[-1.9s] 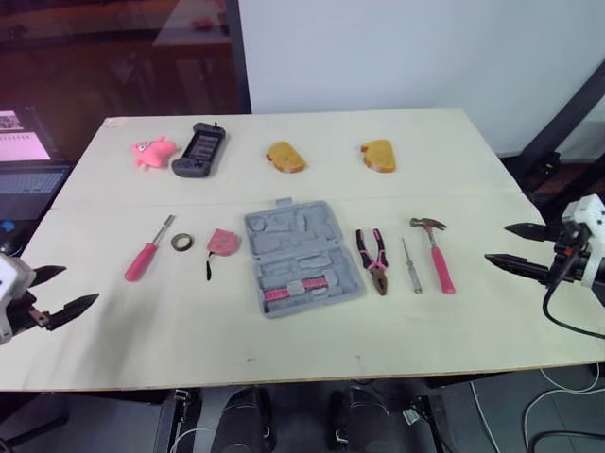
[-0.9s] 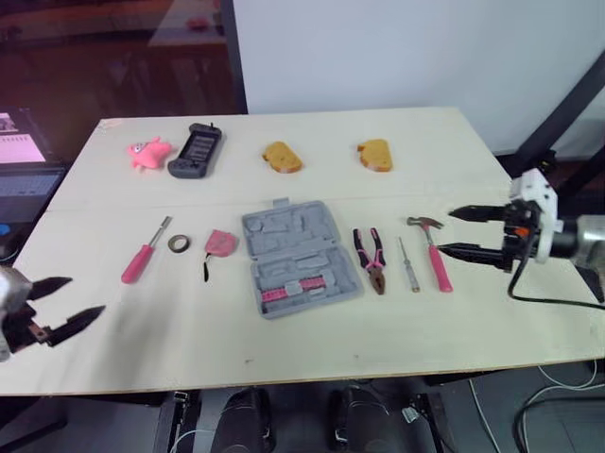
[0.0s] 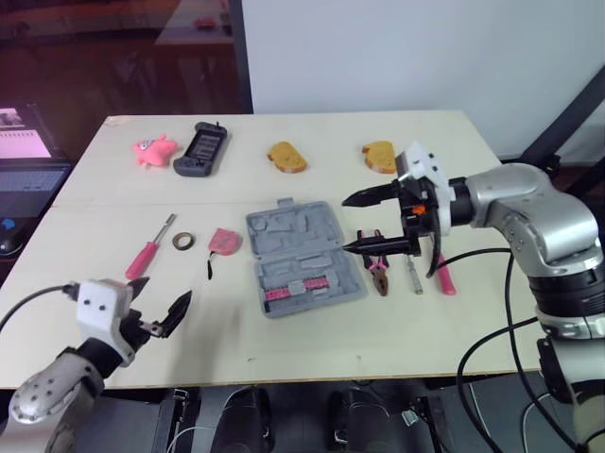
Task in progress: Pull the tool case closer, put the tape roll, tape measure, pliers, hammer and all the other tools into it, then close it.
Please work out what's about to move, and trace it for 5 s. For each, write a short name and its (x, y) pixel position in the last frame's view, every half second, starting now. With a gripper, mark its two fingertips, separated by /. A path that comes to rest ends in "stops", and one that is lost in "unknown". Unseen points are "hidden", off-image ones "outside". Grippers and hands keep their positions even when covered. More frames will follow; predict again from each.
grey tool case: (302, 257) (302, 257) (302, 257) (302, 257) (301, 259) (298, 265) (300, 280) (302, 292) (303, 297) (303, 297) (304, 304)
left gripper: (149, 277)/(192, 290) (208, 262)/(216, 273) (236, 258)/(237, 260) (249, 258)/(250, 259) (257, 259)/(258, 260) (255, 264)/(256, 265) (254, 280)/(255, 281) (256, 289)/(257, 290) (259, 289)/(260, 290) (258, 290)/(259, 290) (259, 297)/(259, 298)
right gripper: (341, 204)/(341, 248) (362, 220)/(358, 250) (348, 229)/(347, 232) (340, 236)/(339, 239) (336, 246)/(336, 248) (335, 256)/(335, 258) (338, 270)/(338, 272) (343, 287)/(343, 289) (345, 292)/(345, 294) (345, 293)/(345, 294) (346, 297)/(346, 299)

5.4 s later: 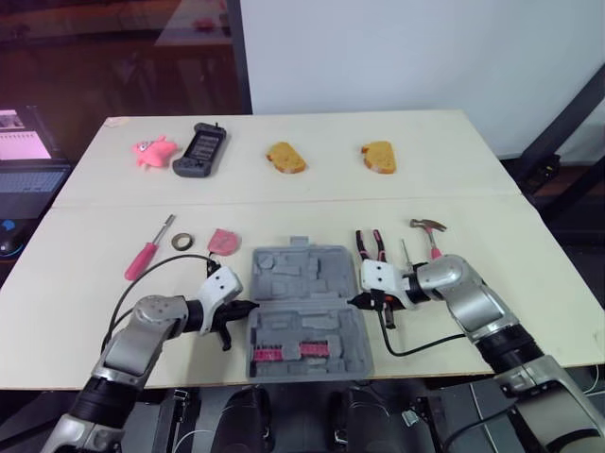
grey tool case: (305, 310) (304, 324) (305, 333) stops
left gripper: (259, 305)/(260, 306) (257, 317)/(258, 318) (256, 325)/(257, 326) (243, 324)/(244, 325) (193, 315)/(200, 322) (102, 306)/(131, 333) (104, 283)/(135, 312) (106, 260)/(139, 290) (148, 240)/(175, 266) (175, 228)/(196, 252) (190, 243)/(196, 252)
right gripper: (347, 301)/(347, 303) (347, 316)/(347, 318) (348, 323)/(348, 325) (357, 322)/(357, 325) (394, 312)/(390, 321) (466, 284)/(453, 317) (434, 258)/(425, 297) (402, 233)/(398, 277) (359, 228)/(357, 277) (341, 222)/(335, 271) (345, 216)/(336, 264)

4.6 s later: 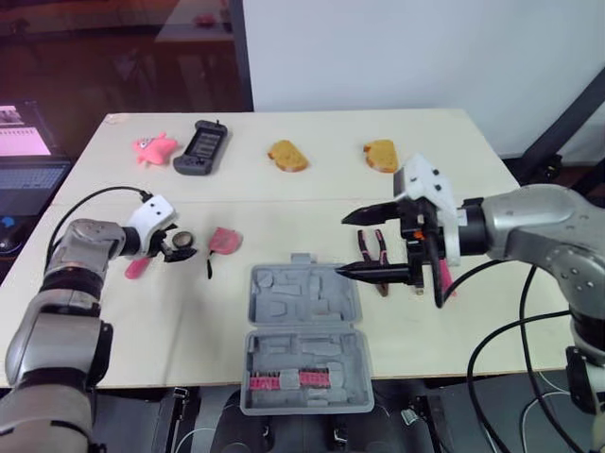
black tape roll: (182, 242) (182, 242) (179, 246) (197, 265) (220, 274) (249, 274) (268, 275) stops
left gripper: (178, 226)/(198, 251) (189, 243)/(195, 252) (185, 248)/(189, 254) (200, 269)/(204, 276) (223, 277)/(226, 286) (252, 276)/(254, 284) (273, 276)/(274, 285) (273, 277)/(274, 285) (273, 277)/(273, 286) (272, 263)/(275, 281) (268, 262)/(271, 281)
right gripper: (340, 222)/(334, 270) (345, 216)/(336, 264) (347, 219)/(337, 266) (343, 232)/(335, 280) (342, 239)/(334, 287) (346, 240)/(336, 288) stops

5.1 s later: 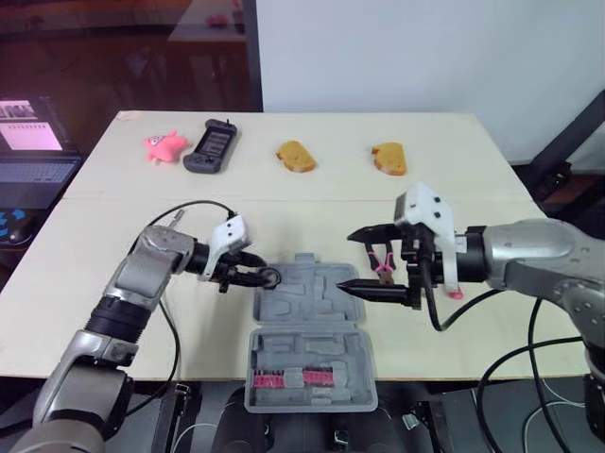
pink tape measure: hidden hidden (231, 240) (231, 240) (231, 240) (231, 240) (230, 240) (229, 240) (229, 240) (232, 239) (223, 263)
left gripper: (267, 263)/(269, 282) (277, 267)/(276, 276) (281, 272)/(280, 281) (261, 260)/(267, 274) (146, 252)/(168, 281) (42, 299)/(82, 319) (76, 296)/(115, 308) (144, 281)/(179, 285) (202, 267)/(229, 265) (214, 256)/(225, 255) (213, 281)/(217, 282)
right gripper: (346, 238)/(335, 285) (346, 237)/(336, 283) (348, 237)/(337, 284) (369, 243)/(355, 286) (445, 253)/(422, 286) (493, 258)/(463, 282) (459, 246)/(436, 275) (404, 228)/(392, 266) (362, 214)/(357, 259) (367, 213)/(360, 257) (365, 219)/(358, 264)

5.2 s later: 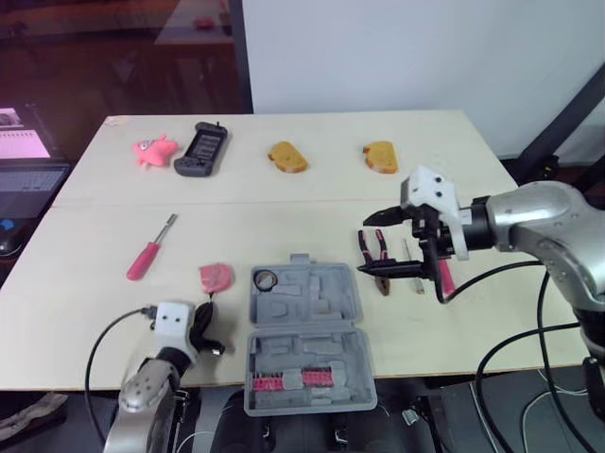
pink tape measure: (216, 278) (208, 305) (200, 332) (200, 333) (200, 333) (205, 329) (228, 307) (251, 286) (271, 283) (276, 283) (303, 278)
left gripper: (209, 301)/(213, 302) (199, 336)/(213, 340) (188, 370)/(214, 377) (193, 350)/(208, 370) (199, 330)/(203, 363) (208, 310)/(203, 352) (230, 289)/(228, 329) (251, 267)/(253, 307) (271, 263)/(275, 304) (277, 262)/(281, 305) (253, 260)/(259, 307)
right gripper: (362, 224)/(356, 268) (354, 229)/(351, 274) (346, 234)/(346, 280) (348, 234)/(347, 281) (351, 233)/(349, 282) (352, 237)/(348, 284) (347, 256)/(339, 290) (343, 275)/(330, 296) (296, 275)/(291, 282) (283, 274)/(281, 277) (310, 268)/(307, 271)

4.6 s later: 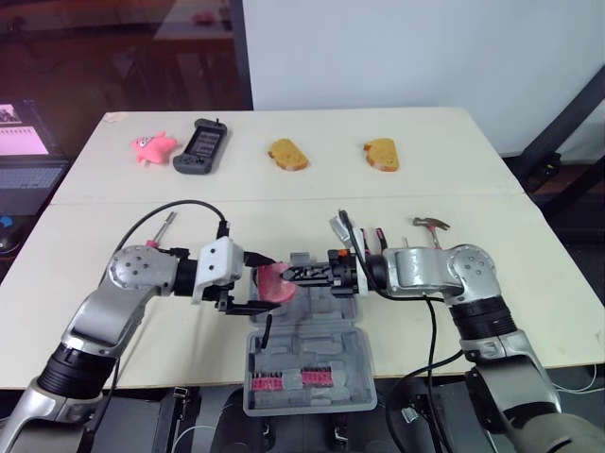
pink tape measure: (276, 283) (310, 277) (347, 298) (384, 319) (387, 328) (391, 334) (394, 335) (393, 335) (392, 318) (381, 287) (358, 273)
left gripper: (277, 262)/(282, 305) (247, 260)/(253, 308) (238, 277)/(247, 327) (230, 294)/(241, 347) (232, 289)/(240, 341) (241, 290)/(247, 343) (250, 294)/(253, 348) (247, 296)/(252, 349) (244, 291)/(252, 343) (241, 286)/(255, 334) (231, 296)/(251, 340)
right gripper: (283, 274)/(281, 277) (317, 266)/(314, 270) (352, 287)/(349, 291) (388, 308)/(385, 311) (404, 317)/(400, 315) (413, 312)/(409, 333) (406, 306)/(403, 351) (391, 314)/(387, 353) (387, 301)/(384, 337) (377, 271)/(376, 306) (356, 258)/(358, 289)

